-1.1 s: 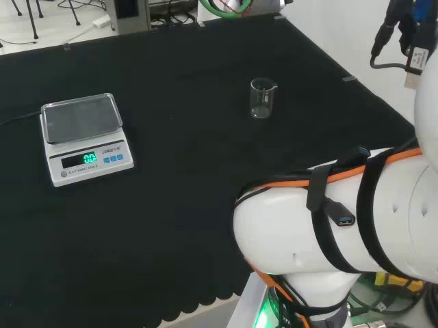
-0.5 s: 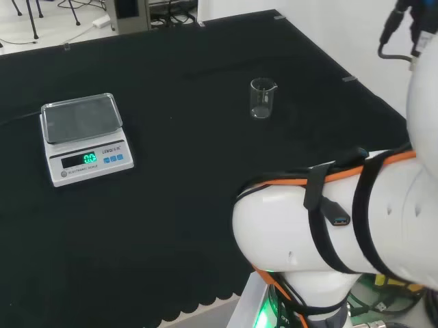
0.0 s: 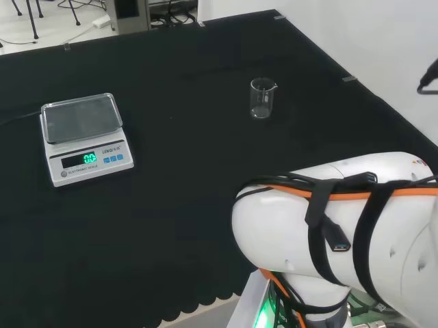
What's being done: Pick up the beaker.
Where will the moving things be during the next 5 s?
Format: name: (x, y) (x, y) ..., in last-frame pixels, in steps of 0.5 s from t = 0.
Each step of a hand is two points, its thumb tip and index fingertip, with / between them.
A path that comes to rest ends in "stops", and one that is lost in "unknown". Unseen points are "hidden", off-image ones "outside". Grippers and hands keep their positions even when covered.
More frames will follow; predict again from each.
clear glass beaker: (262, 98) (262, 98) (262, 98) (262, 98) (262, 98) (262, 98) (262, 98) (265, 97) (270, 96) (269, 94) (262, 84)
white robot hand: outside outside (233, 13)/(277, 23) (249, 37)/(288, 46) (244, 57)/(282, 65) (234, 77)/(271, 83) (240, 86)/(276, 91) (250, 90)/(285, 93) (253, 98)/(283, 97) (253, 100)/(276, 96) (246, 90)/(269, 86)

